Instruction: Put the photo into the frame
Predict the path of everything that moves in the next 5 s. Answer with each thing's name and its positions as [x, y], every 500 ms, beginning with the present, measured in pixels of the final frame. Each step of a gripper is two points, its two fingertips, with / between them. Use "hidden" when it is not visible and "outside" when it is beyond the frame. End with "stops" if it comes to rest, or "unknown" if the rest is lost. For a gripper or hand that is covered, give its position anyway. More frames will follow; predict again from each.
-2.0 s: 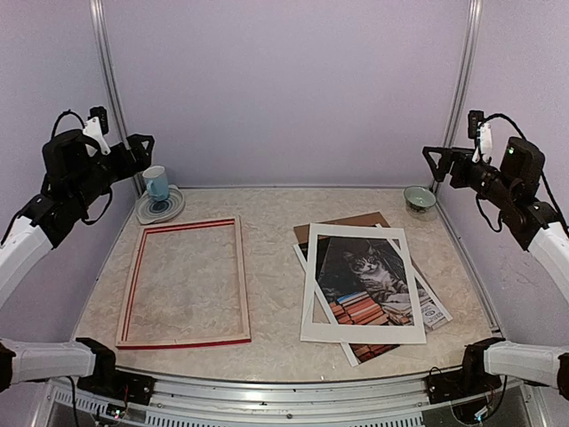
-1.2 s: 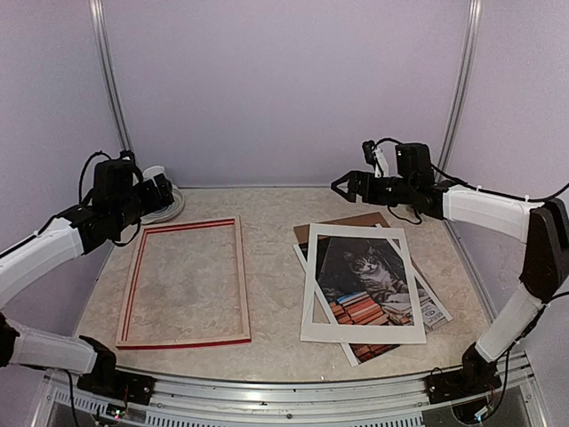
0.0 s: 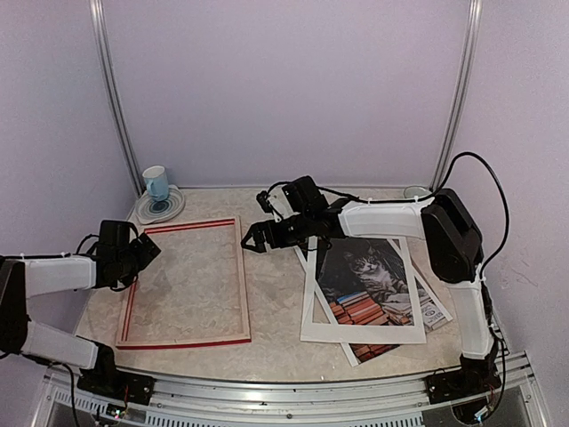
red wooden picture frame: [188, 281] [188, 281] [188, 281] [188, 281] [193, 279] [200, 275] [203, 273] [206, 273] [210, 273] [215, 273] [217, 273]
robot's left gripper: [134, 269]/[155, 246] [122, 269]/[142, 244] [113, 279]/[135, 255] [119, 283]/[140, 260] [128, 280]/[150, 257] [138, 278]/[160, 256] [140, 275]/[163, 253] [142, 275]/[165, 254] [148, 275]/[171, 255] [152, 275]/[176, 255] [156, 274]/[180, 254]
robot's right gripper: [242, 246]/[267, 242] [240, 249]/[264, 246] [239, 253]/[263, 249] [238, 261]/[262, 257] [238, 261]/[262, 259] [239, 264]/[263, 263] [240, 266]/[263, 266] [241, 266]/[263, 266] [247, 264]/[269, 265] [252, 266]/[274, 266] [258, 272]/[280, 271]

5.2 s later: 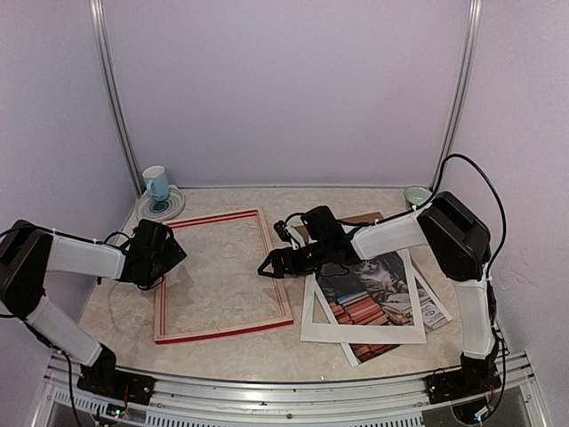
robot's left gripper: [154, 271]/[178, 250] [154, 271]/[178, 251] [160, 265]/[183, 245] [159, 254]/[182, 232] [195, 219]/[224, 204] [262, 220]/[292, 215] [308, 236]/[335, 238] [315, 253]/[341, 256] [313, 264]/[340, 265] stops
robot's right gripper: [259, 273]/[281, 272] [258, 279]/[279, 277] [261, 284]/[283, 280] [310, 250]/[334, 249] [372, 239]/[397, 248] [413, 243]/[437, 258] [423, 253]/[444, 271] [415, 252]/[434, 271] [412, 250]/[429, 269] [413, 249]/[427, 269] [414, 237]/[424, 256]

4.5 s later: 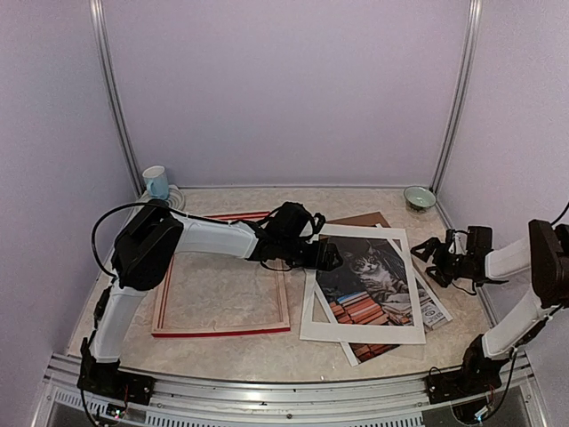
clear plastic sheet: [367, 288] [368, 285] [368, 283] [368, 283] [368, 283] [368, 281] [368, 280] [369, 267] [367, 246] [344, 233] [315, 223]
robot's left gripper: [315, 263]/[342, 264] [315, 263]/[342, 265] [315, 263]/[342, 264] [315, 263]/[342, 264] [316, 263]/[342, 263] [316, 263]/[342, 263] [314, 263]/[340, 264] [305, 237]/[332, 236] [274, 229]/[302, 226] [234, 233]/[263, 228] [187, 234]/[215, 223]
robot's right gripper: [413, 249]/[427, 269] [414, 237]/[424, 256] [410, 240]/[415, 260] [404, 248]/[408, 265] [402, 257]/[404, 266] [402, 260]/[403, 263] [403, 259]/[403, 259] [405, 242]/[405, 242] [404, 218]/[404, 218] [388, 190]/[388, 190] [346, 184]/[346, 184]

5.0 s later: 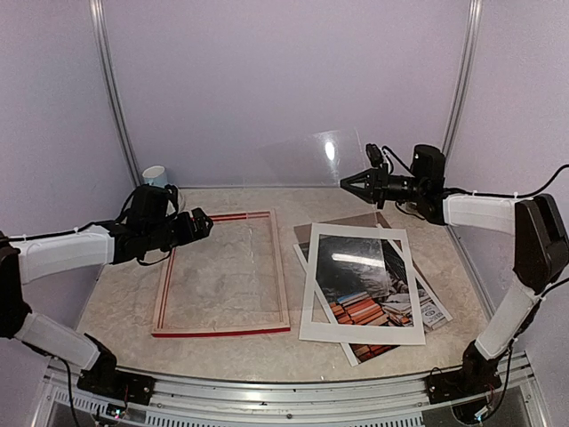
clear plastic sheet: [313, 222] [279, 227] [258, 232] [247, 240] [236, 248] [228, 257] [227, 266] [227, 270] [227, 267] [222, 255] [211, 250]
robot's left gripper: [183, 234]/[211, 222] [165, 251]/[192, 236] [161, 251]/[186, 234] [158, 253]/[183, 234] [153, 252]/[177, 233] [152, 254]/[176, 235] [152, 257]/[176, 237] [153, 256]/[176, 236] [153, 256]/[177, 236] [151, 252]/[174, 231] [140, 244]/[162, 221]
robot's right gripper: [341, 184]/[341, 184] [307, 190]/[307, 190] [284, 196]/[284, 196] [267, 199]/[267, 199] [261, 212]/[261, 212] [259, 220]/[259, 220] [260, 226]/[264, 234] [265, 239]/[270, 247] [270, 243]/[270, 244] [263, 225]/[263, 225] [243, 211]/[243, 211]

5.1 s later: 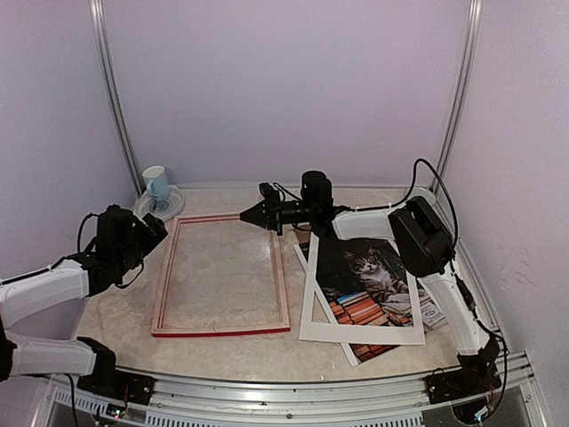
clear plastic sheet: [207, 249] [216, 269] stops
robot's left gripper: [139, 245]/[161, 222] [137, 244]/[159, 221] [140, 245]/[161, 222] [148, 256]/[170, 234] [155, 263]/[177, 241] [159, 265]/[181, 243] [163, 264]/[182, 242] [172, 267]/[189, 244] [181, 266]/[197, 244] [158, 254]/[175, 230] [155, 270]/[169, 248]
robot's right gripper: [243, 217]/[243, 217] [247, 240]/[247, 240] [249, 244]/[249, 244] [248, 243]/[248, 243] [247, 243]/[247, 245] [243, 241]/[247, 250] [242, 242]/[248, 253] [241, 240]/[248, 252] [240, 237]/[247, 250] [240, 235]/[244, 244] [238, 232]/[242, 241]

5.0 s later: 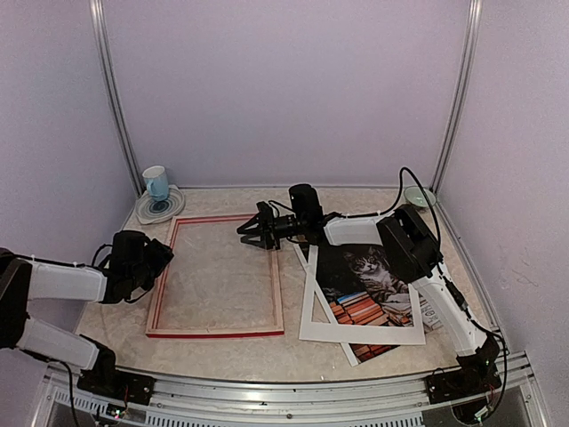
red wooden picture frame: [218, 274] [218, 274] [221, 272] [226, 271] [231, 271] stops
clear plastic sheet: [217, 271] [217, 271] [221, 270] [226, 270] [231, 269] stops
robot's left gripper: [154, 270]/[169, 249] [154, 278]/[169, 258] [160, 275]/[174, 256] [165, 276]/[179, 257] [169, 276]/[183, 257] [172, 277]/[185, 257] [172, 276]/[185, 257] [172, 276]/[185, 257] [172, 277]/[185, 257] [170, 276]/[184, 256] [158, 263]/[175, 239]
robot's right gripper: [238, 232]/[242, 241] [238, 233]/[242, 243] [240, 235]/[246, 246] [241, 235]/[252, 251] [244, 238]/[261, 254] [248, 239]/[272, 254] [253, 233]/[279, 245] [257, 232]/[284, 241] [262, 233]/[290, 239] [266, 225]/[294, 231] [332, 221]/[356, 233]

